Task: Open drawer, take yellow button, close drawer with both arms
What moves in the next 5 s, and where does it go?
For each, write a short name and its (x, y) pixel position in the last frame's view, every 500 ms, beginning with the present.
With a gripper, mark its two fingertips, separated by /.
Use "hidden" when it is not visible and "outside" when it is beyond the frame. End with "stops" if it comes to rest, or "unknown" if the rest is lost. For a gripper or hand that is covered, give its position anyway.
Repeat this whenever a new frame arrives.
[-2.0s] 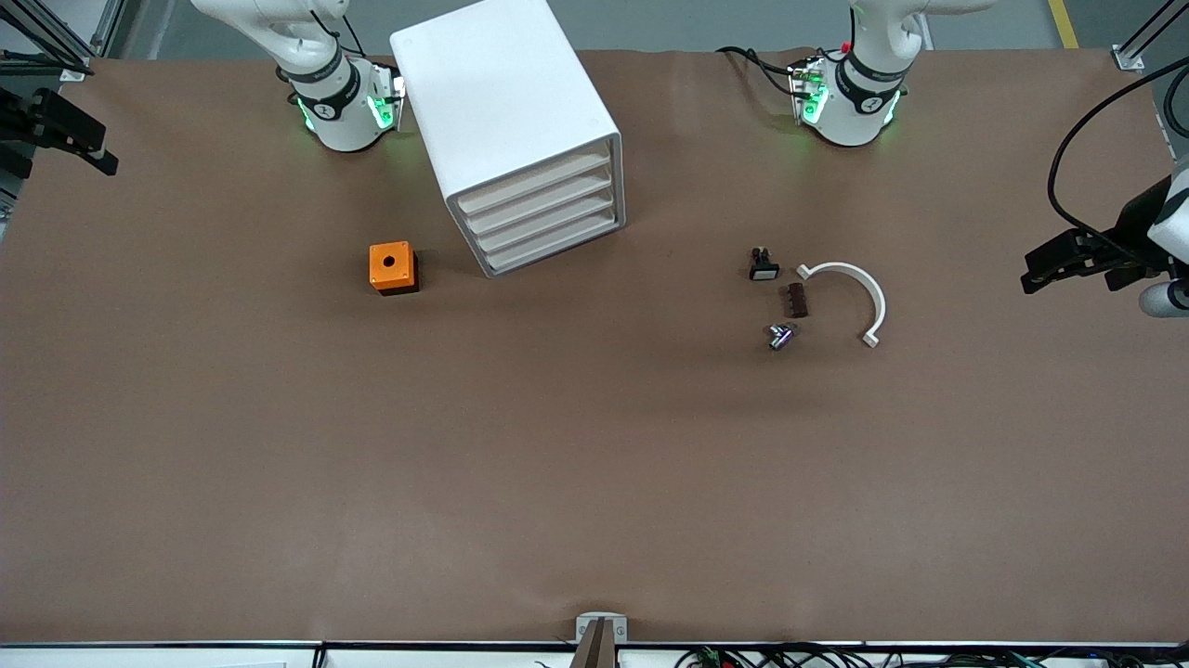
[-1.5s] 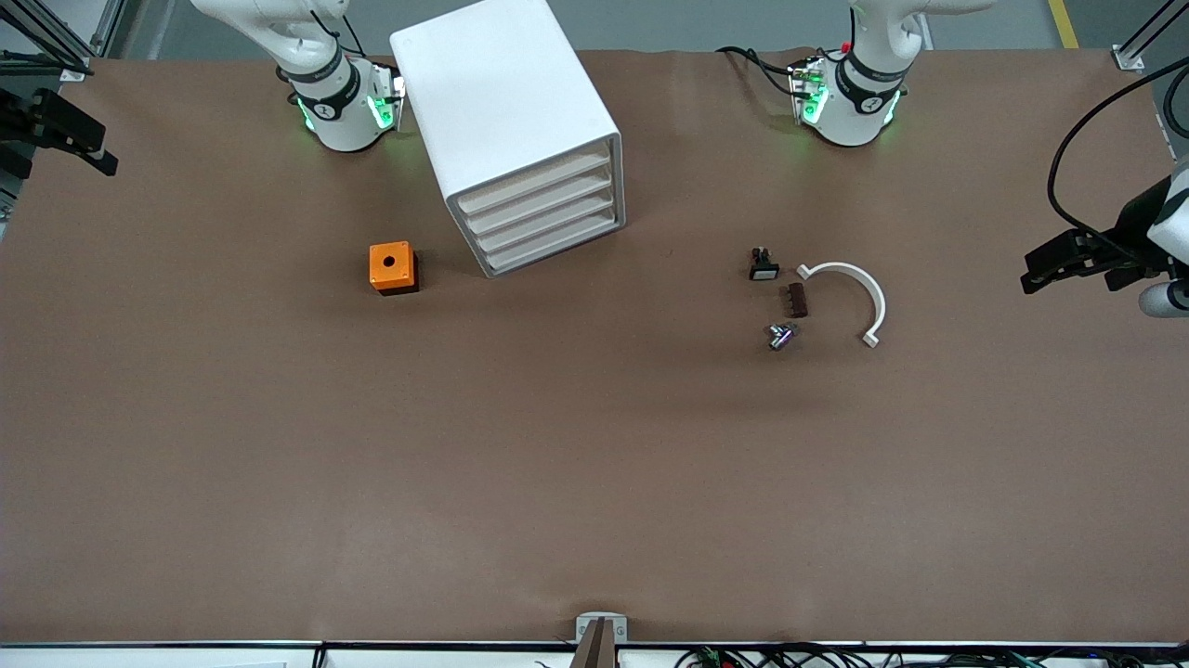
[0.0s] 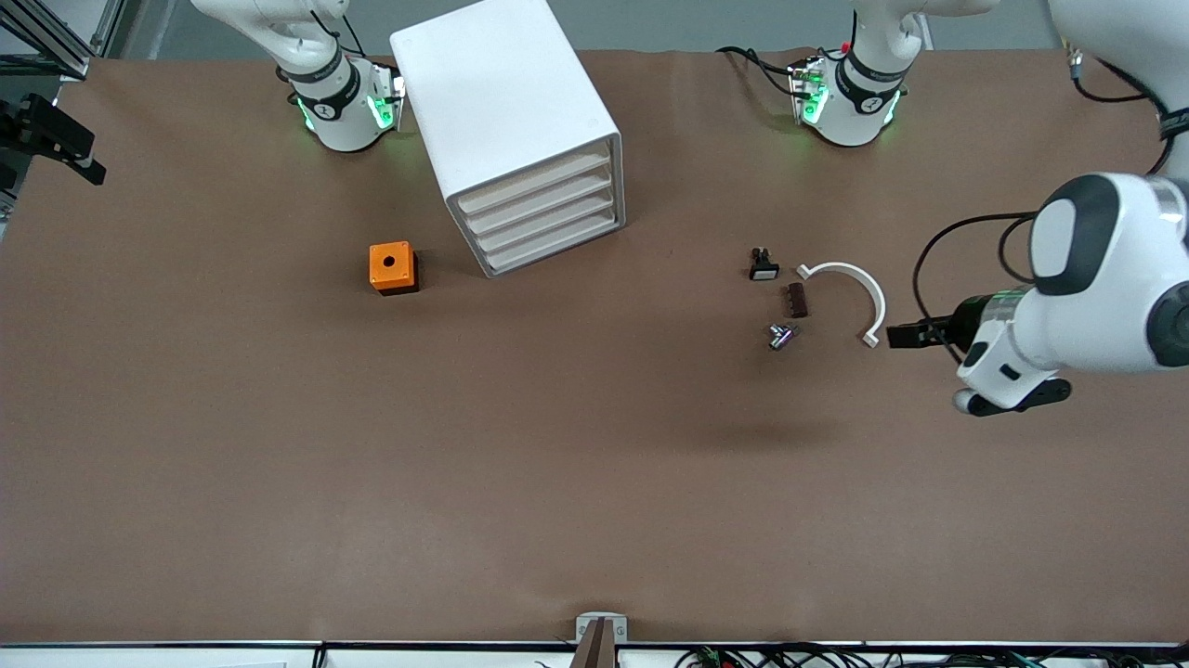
robot's left gripper: (891, 334)/(948, 323) (819, 331)/(870, 302) (751, 282)/(792, 238) (704, 273)/(727, 220) (655, 249)/(664, 207) (631, 232)/(635, 196) (613, 207)/(613, 184) (595, 184)/(594, 160) (587, 167)/(586, 147) (586, 151)/(586, 144) (586, 148)/(586, 145)

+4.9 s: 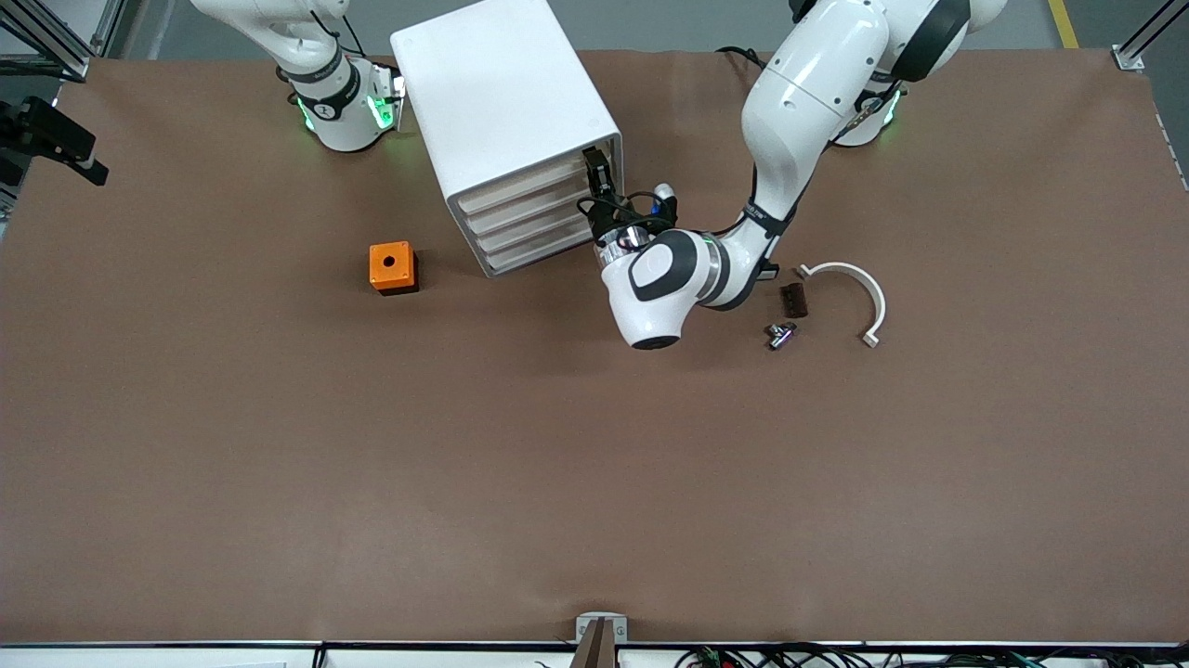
white cabinet drawer: (507, 119) (522, 151) (537, 184) (550, 211) stops
yellow push button with dark body: hidden hidden (561, 186) (574, 213) stops
robot's left gripper: (586, 148)/(586, 145) (592, 158)/(591, 155) (611, 197)/(611, 193) (622, 228)/(622, 225) (626, 237)/(625, 229) (627, 253)/(627, 224) (629, 272)/(638, 230) (648, 288)/(668, 243) (663, 319)/(694, 274) (674, 363)/(710, 323) (656, 381)/(696, 345)
robot's right gripper: (22, 179)/(103, 179) (25, 189)/(105, 188) (79, 257)/(150, 256) (84, 273)/(154, 274) (137, 256)/(200, 274) (243, 219)/(301, 249) (381, 175)/(434, 214) (483, 164)/(528, 204) (526, 176)/(567, 217) (554, 188)/(592, 227) (557, 200)/(594, 239)

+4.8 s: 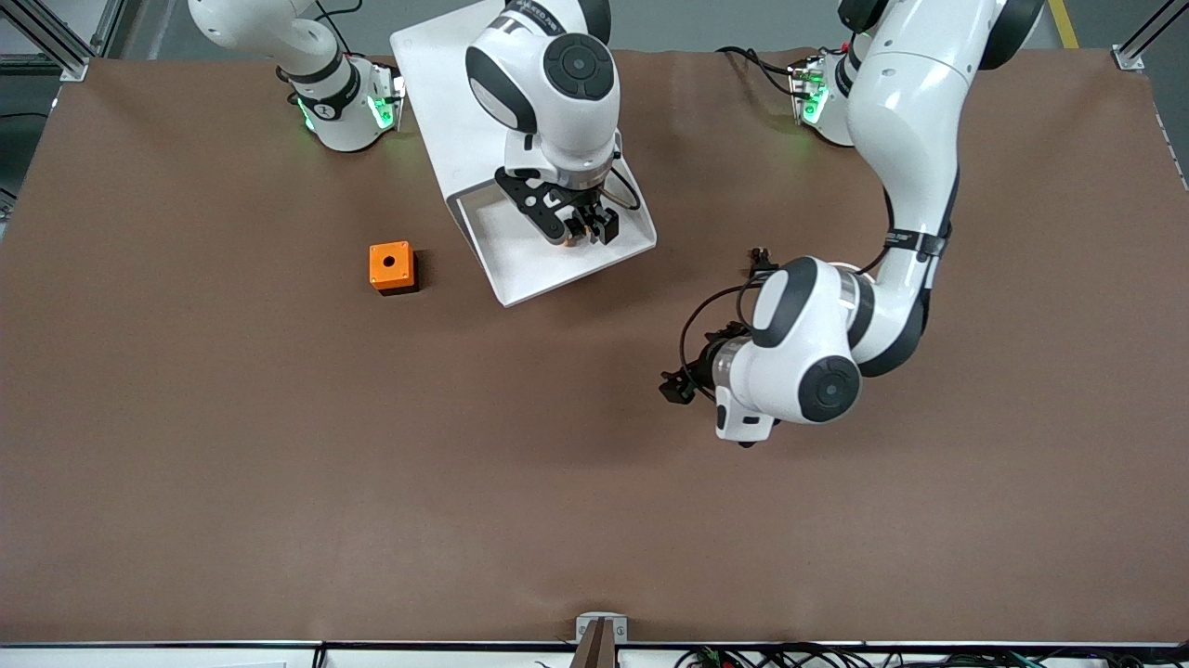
white cabinet drawer: (554, 219) (554, 219) (554, 219) (554, 219) (554, 219) (554, 219) (549, 211) (541, 194) (533, 176) (525, 160) (521, 150)
yellow push button with dark body: (578, 221) (578, 221) (581, 221) (570, 232) (457, 279) (329, 331) (234, 368) (209, 385) (222, 398) (232, 403) (234, 403)
robot's left gripper: (665, 376)/(705, 340) (654, 394)/(695, 361) (629, 374)/(678, 346) (609, 346)/(660, 324) (604, 337)/(655, 315) (587, 314)/(638, 293) (561, 284)/(613, 267) (548, 268)/(600, 253) (532, 247)/(584, 232) (522, 235)/(573, 220) (515, 226)/(565, 210)
robot's right gripper: (558, 197)/(596, 236) (562, 208)/(590, 238) (572, 216)/(589, 233) (556, 231)/(576, 245) (419, 269)/(446, 278) (290, 330)/(318, 334) (223, 371)/(248, 372) (203, 384)/(225, 385) (210, 399)/(231, 399) (224, 405)/(245, 404) (200, 409)/(246, 405)

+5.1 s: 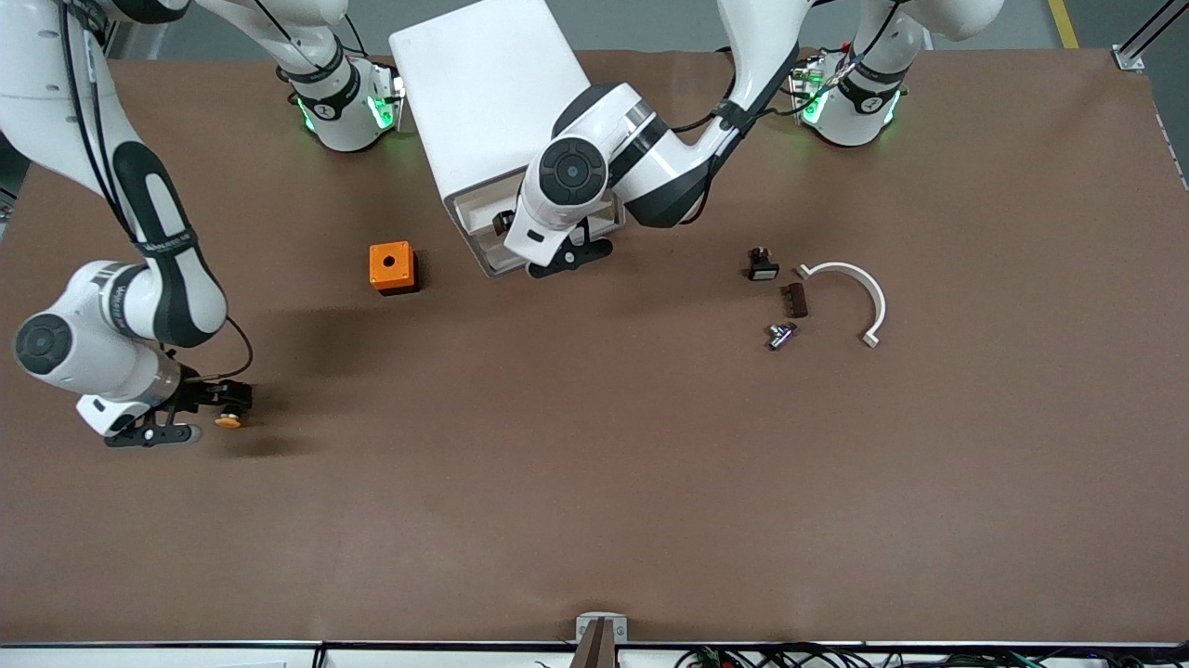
white cabinet drawer: (520, 148) (513, 133) (508, 122) stops
robot's left gripper: (514, 225)/(564, 209) (505, 215)/(554, 199) (498, 207)/(547, 191) (497, 210)/(546, 194) (518, 251)/(569, 233) (583, 291)/(639, 284) (681, 281)/(738, 283) (769, 264)/(826, 273) (861, 260)/(919, 276) (955, 266)/(1025, 279) (1013, 248)/(1092, 257)
robot's right gripper: (195, 408)/(244, 404) (135, 365)/(192, 364) (94, 309)/(162, 309) (52, 276)/(126, 277) (28, 272)/(103, 276) (26, 245)/(106, 248) (22, 223)/(102, 227) (36, 202)/(114, 206) stops

